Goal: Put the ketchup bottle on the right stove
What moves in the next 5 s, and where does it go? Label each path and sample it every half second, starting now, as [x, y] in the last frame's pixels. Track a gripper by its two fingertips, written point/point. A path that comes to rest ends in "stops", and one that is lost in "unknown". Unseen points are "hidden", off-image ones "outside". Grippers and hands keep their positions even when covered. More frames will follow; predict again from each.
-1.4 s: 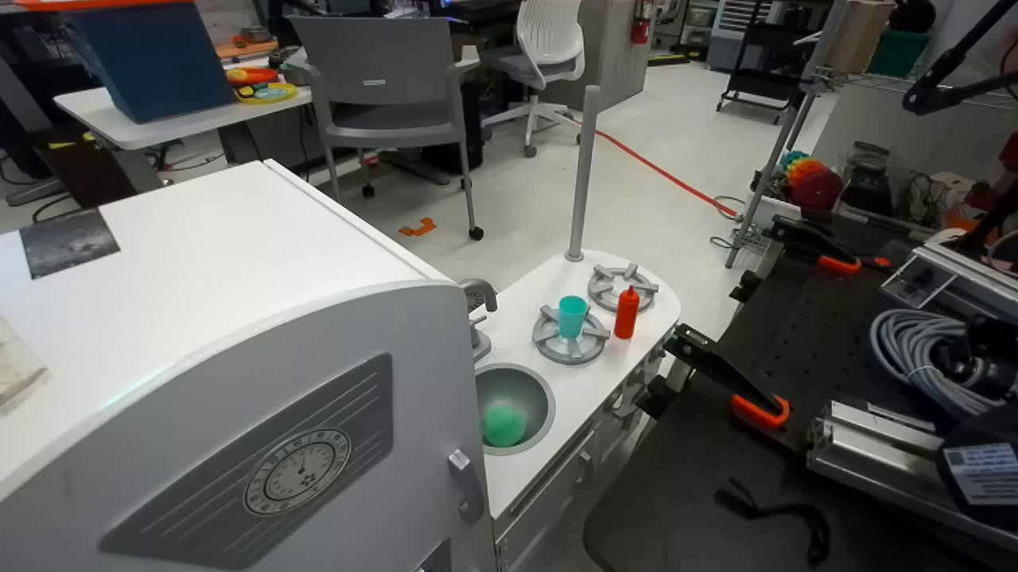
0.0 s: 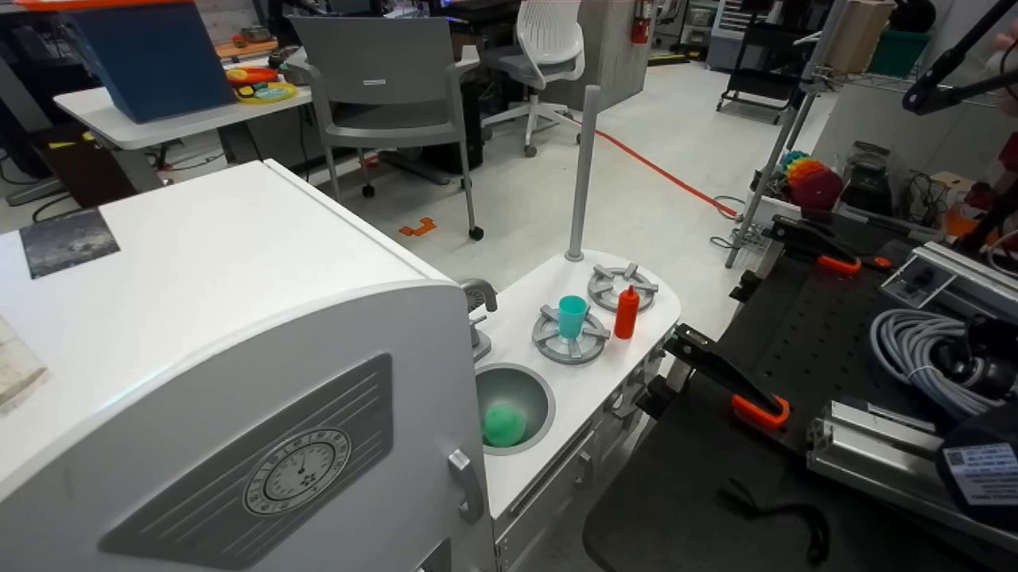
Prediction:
red ketchup bottle: [627, 313] [627, 313] [627, 313] [627, 313] [627, 313] [626, 306] [626, 292] [625, 277] [625, 270] stops
gripper: [794, 17]/[759, 13] [711, 150]/[672, 167] [682, 241]/[650, 268] [645, 284]/[614, 312] [645, 290]/[614, 319] [644, 300]/[620, 323] [632, 308]/[619, 320] [635, 283]/[623, 294] [629, 253]/[615, 260] [627, 250]/[614, 257] [630, 263]/[617, 270]

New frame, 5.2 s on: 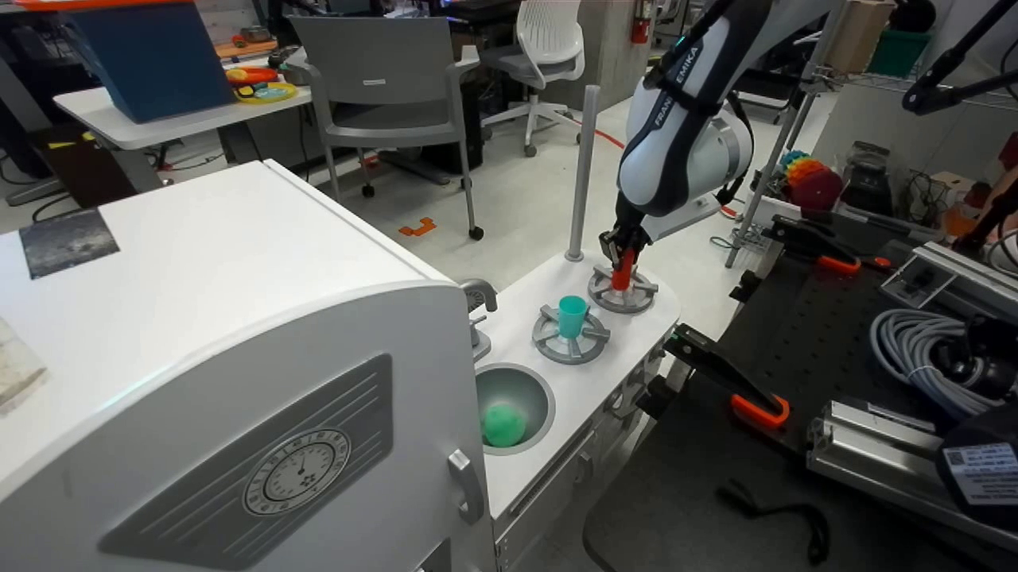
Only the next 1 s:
gripper: [631, 263]/[617, 270] [636, 265]/[618, 273] [654, 268]/[620, 286]

